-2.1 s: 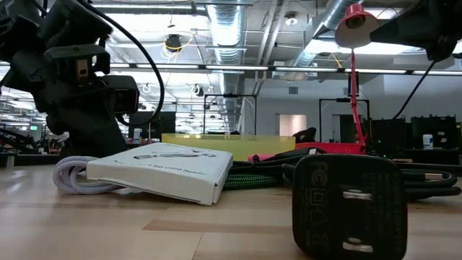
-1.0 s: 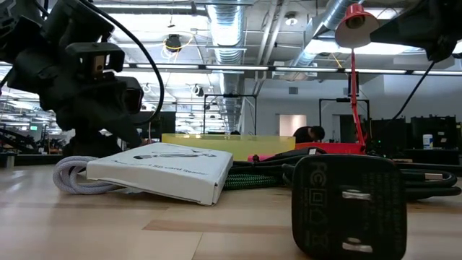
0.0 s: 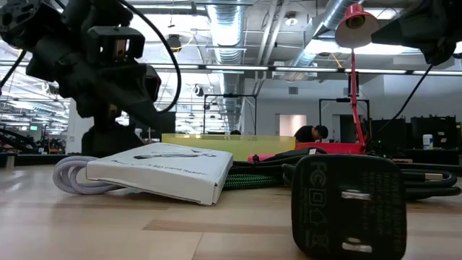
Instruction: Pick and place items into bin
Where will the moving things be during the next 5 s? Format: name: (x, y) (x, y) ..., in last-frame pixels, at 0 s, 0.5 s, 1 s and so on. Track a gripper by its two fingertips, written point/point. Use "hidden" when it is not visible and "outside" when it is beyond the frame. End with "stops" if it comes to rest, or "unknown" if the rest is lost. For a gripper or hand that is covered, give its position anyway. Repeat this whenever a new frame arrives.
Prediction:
white card reader box: (163, 171) (164, 172) (165, 173) (167, 173) (169, 176) (171, 176) (173, 176) (175, 176) (182, 118) (203, 79) (235, 52)
robot's left gripper: (150, 162)/(157, 133) (150, 180)/(159, 150) (159, 172)/(166, 139) (162, 166)/(166, 131) (159, 169)/(164, 135) (165, 182)/(169, 147) (158, 182)/(160, 156) (154, 170)/(154, 164) (161, 128)/(161, 122) (197, 70)/(196, 64) (214, 47)/(213, 41)
robot's right gripper: (372, 38)/(372, 38) (372, 38)/(372, 38) (372, 38)/(372, 38) (372, 38)/(372, 38) (372, 38)/(372, 38) (372, 38)/(372, 38) (372, 38)/(372, 38) (372, 38)/(372, 38) (372, 38)/(372, 38) (372, 38)/(372, 38) (363, 59)/(363, 59)

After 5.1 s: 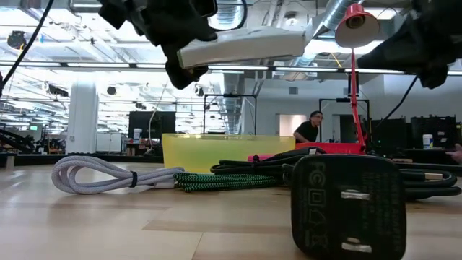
white card reader box: (242, 47) (231, 74) (230, 82) (231, 85) (236, 84) (245, 78) (256, 70) (263, 68) (263, 71) (262, 74) (263, 81)
robot's left gripper: (214, 48)/(213, 42) (211, 63)/(210, 59) (211, 69)/(210, 65) (209, 72)/(208, 69) (213, 68)/(212, 65) (224, 61)/(223, 58) (232, 51)/(231, 47) (236, 47)/(236, 44) (237, 48)/(237, 45) (239, 51)/(239, 40) (205, 53)/(200, 36)
robot's right gripper: (356, 64)/(356, 64) (334, 73)/(334, 73) (304, 54)/(304, 56) (279, 50)/(277, 69) (277, 50)/(276, 74) (273, 48)/(273, 71) (271, 48)/(272, 71) (269, 54)/(270, 67) (269, 61)/(269, 63) (269, 62)/(269, 63) (270, 68)/(270, 69)

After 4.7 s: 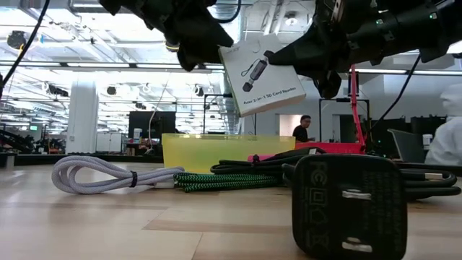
white card reader box: (261, 75) (263, 84) (296, 91) (320, 102) (319, 123) (319, 129) (320, 129) (320, 130) (315, 136) stops
robot's left gripper: (232, 59)/(231, 44) (186, 44)/(183, 28) (163, 44)/(159, 30) (161, 47)/(157, 33) (160, 47)/(155, 32) (160, 47)/(155, 32) (160, 47)/(155, 32) (159, 47)/(155, 32) (160, 47)/(155, 32) (157, 50)/(151, 36) (157, 48)/(151, 34)
robot's right gripper: (269, 63)/(269, 64) (271, 73)/(271, 74) (292, 74)/(293, 75) (319, 87)/(320, 88) (317, 116)/(318, 117) (315, 118)/(319, 121) (316, 118)/(320, 121) (316, 118)/(320, 121) (312, 116)/(320, 122) stops

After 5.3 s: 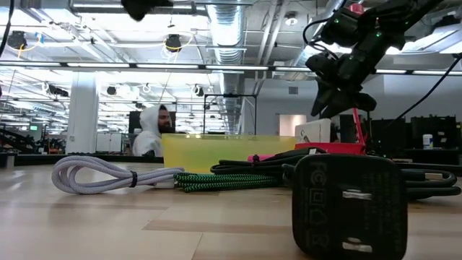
black cable with red strap: (373, 181) (373, 181) (373, 181) (373, 181) (373, 181) (373, 181) (373, 181) (368, 181) (362, 182) (353, 181) (351, 178)
robot's left gripper: (173, 1)/outside outside outside (115, 12)/outside (115, 15)/outside (115, 17)/outside (115, 16)/outside (115, 17)/outside stops
robot's right gripper: (312, 116)/(319, 121) (309, 112)/(315, 117) (292, 78)/(295, 87) (298, 40)/(301, 50) (276, 35)/(281, 48) (268, 1)/(268, 24) (299, 50)/(300, 65) (360, 89)/(358, 99) (385, 140)/(379, 145) (383, 184)/(372, 186) (386, 199)/(381, 198)

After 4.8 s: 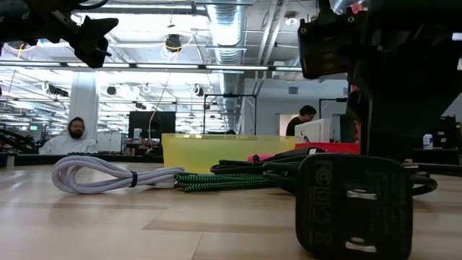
black cable with red strap: (350, 178) (352, 178) (295, 105) (246, 86) (228, 106) (226, 128) (225, 146) stops
black cable with black tie: (268, 164) (268, 164) (268, 164) (268, 164) (268, 164) (268, 164) (268, 164) (268, 164) (269, 164) (274, 164) (277, 165)
green braided cable: (231, 181) (231, 181) (231, 181) (231, 181) (231, 181) (231, 181) (231, 181) (231, 181) (234, 181) (242, 181) (250, 181)
robot's left gripper: (117, 20)/outside (117, 20)/outside (117, 20)/outside (117, 20)/outside (116, 27)/(94, 4) stops
robot's right gripper: (383, 189)/(374, 189) (388, 200)/(387, 199) (353, 105)/(352, 106) (240, 84)/(241, 84) (234, 101)/(236, 101) (231, 100)/(237, 100) (237, 92)/(247, 99) (233, 63)/(241, 76) (214, 107)/(223, 115) (220, 158)/(229, 158) (226, 174)/(233, 172)

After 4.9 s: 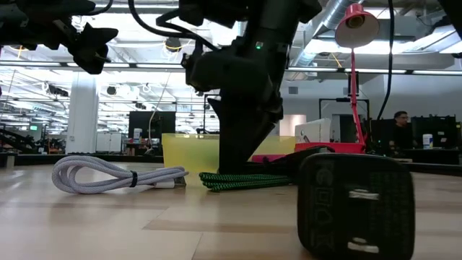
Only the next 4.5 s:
black cable with black tie: (277, 165) (276, 165) (276, 165) (276, 165) (277, 165) (278, 165) (276, 166) (263, 156) (246, 163) (245, 165)
green braided cable: (250, 181) (250, 181) (250, 181) (250, 181) (253, 180) (256, 180) (268, 179) stops
robot's right gripper: (225, 174)/(233, 172) (230, 171)/(230, 171) (215, 125)/(215, 125) (215, 129)/(226, 132) (235, 165)/(245, 162) (234, 163)/(238, 163) (235, 162)/(235, 162) (224, 131)/(224, 131) (221, 82)/(221, 82) (225, 100)/(228, 103)

